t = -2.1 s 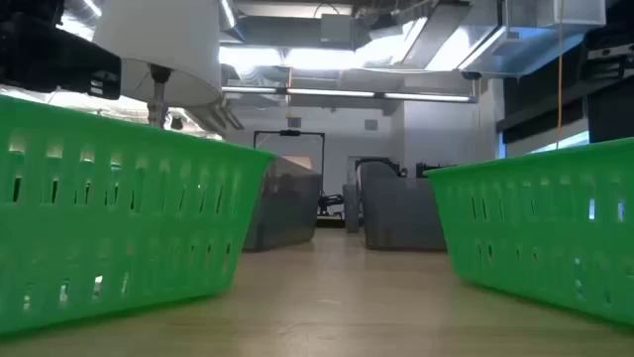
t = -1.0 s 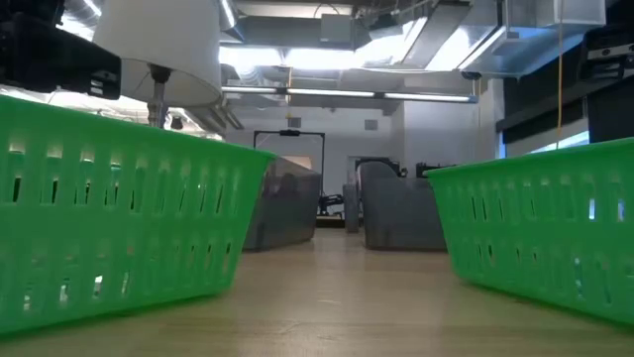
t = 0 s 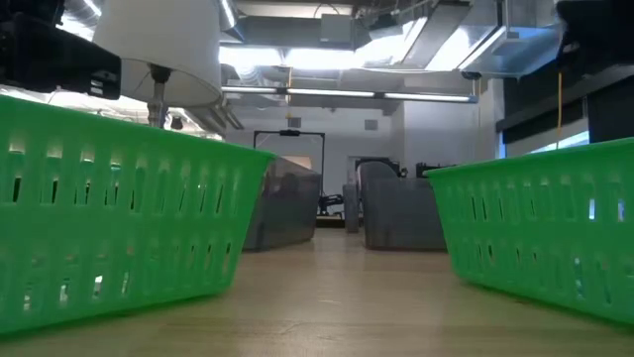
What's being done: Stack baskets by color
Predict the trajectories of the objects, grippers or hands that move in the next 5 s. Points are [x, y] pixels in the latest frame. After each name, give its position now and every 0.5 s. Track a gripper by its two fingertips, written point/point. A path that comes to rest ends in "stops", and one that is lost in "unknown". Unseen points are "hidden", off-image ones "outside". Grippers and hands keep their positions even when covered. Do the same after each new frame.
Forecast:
robot's left gripper: [110, 59]/[110, 59] [110, 59]/[110, 59] outside [141, 1]/[141, 1] [133, 43]/[133, 43] [133, 41]/[133, 41] [127, 44]/[127, 44] [108, 84]/[114, 75] [124, 141]/[135, 140] [121, 174]/[131, 178] [121, 190]/[128, 197]
robot's right gripper: [555, 10]/[554, 10] [539, 26]/[538, 27] [559, 7]/[558, 8] stops

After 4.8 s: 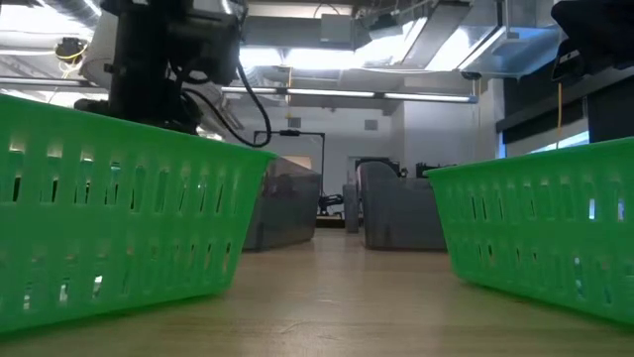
black slotted basket: hidden hidden hidden [67, 99] [5, 8] hidden hidden hidden hidden hidden hidden
robot's left gripper: [120, 184]/[129, 190] [120, 196]/[124, 202] [113, 184]/[113, 184] [139, 85]/[139, 85] outside outside outside outside outside outside [41, 187]/[42, 188]
robot's right gripper: [559, 7]/[557, 8] [559, 7]/[557, 8] [559, 7]/[557, 8] [559, 7]/[557, 8] [559, 7]/[557, 8] [558, 8]/[557, 9] [558, 8]/[557, 8] [558, 8]/[557, 9] [548, 16]/[547, 17] outside outside

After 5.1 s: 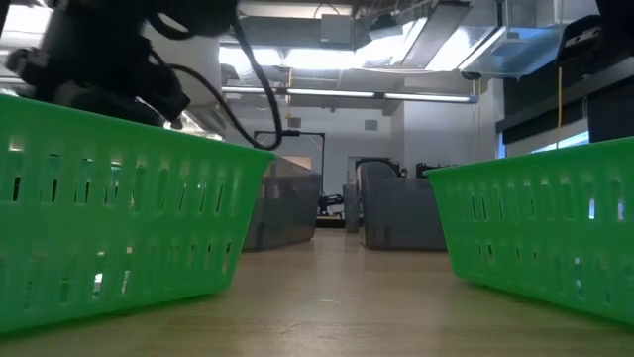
robot's left gripper: [52, 187]/[54, 190] [81, 182]/[86, 188] [96, 156]/[102, 161] [165, 86]/[172, 87] outside outside outside outside outside outside outside
robot's right gripper: outside outside outside [548, 18]/[548, 19] [576, 53]/[576, 54] [578, 36]/[578, 37] [560, 44]/[560, 44] [570, 58]/[570, 58] [511, 84]/[511, 84] [477, 131]/[479, 132] [469, 165]/[479, 164]

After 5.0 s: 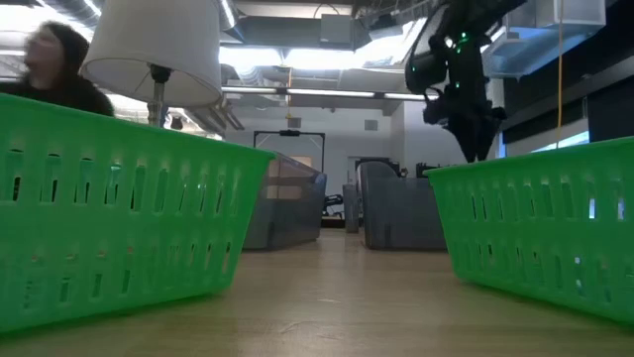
black slotted basket: hidden hidden hidden hidden hidden [505, 171] [476, 132] [419, 75] [393, 46] stops
robot's left gripper: outside outside outside outside outside outside outside [177, 6]/[185, 1] outside [5, 125]/[12, 130] [57, 173]/[64, 178]
robot's right gripper: [469, 165]/[479, 164] [475, 191]/[487, 190] [478, 212]/[488, 210] [473, 218]/[478, 216] [477, 216]/[478, 216] [485, 181]/[485, 180] [455, 116]/[455, 116] [401, 39]/[401, 39] [386, 11]/[386, 11] stops

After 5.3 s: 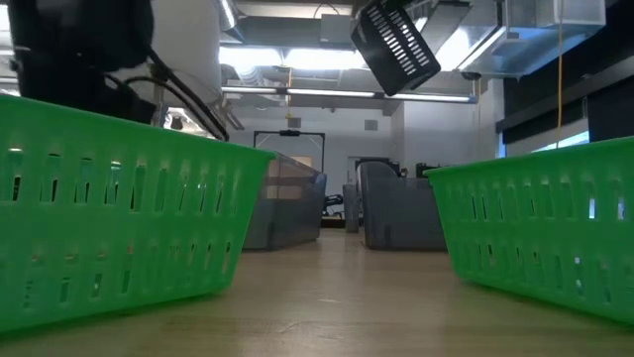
black slotted basket: [394, 47] [380, 44] [366, 42] [337, 35] [250, 28] [182, 67] [172, 63] [162, 59] [154, 75] [148, 105] [141, 134]
robot's left gripper: [76, 202]/[82, 207] [127, 202]/[133, 207] [166, 171]/[172, 174] [178, 63]/[184, 60] outside outside stops
robot's right gripper: [386, 11]/[386, 11] [386, 11]/[386, 12] [386, 11]/[386, 11] outside outside [180, 38]/[180, 38] [176, 93]/[176, 93] [174, 59]/[174, 59] [151, 62]/[151, 62] [153, 106]/[153, 106] [173, 124]/[173, 124]

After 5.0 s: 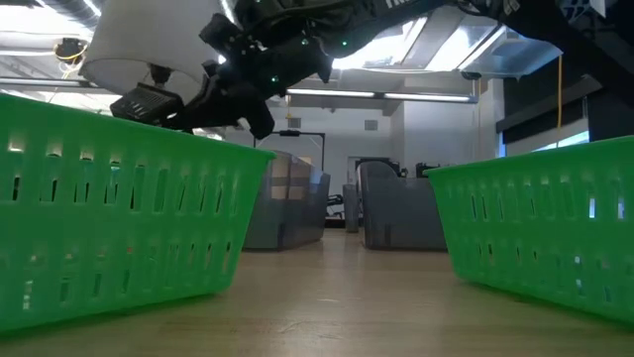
robot's left gripper: outside outside outside outside [123, 1]/outside [128, 0]/outside outside outside [137, 1]/outside stops
robot's right gripper: [173, 124]/[173, 124] [176, 134]/[174, 130] [186, 89]/[186, 87] [230, 33]/[230, 37] outside/[329, 5] outside [425, 52]/[423, 57] [453, 147]/[451, 149] [451, 174]/[448, 175] [452, 179]/[449, 180] [453, 195]/[449, 196]

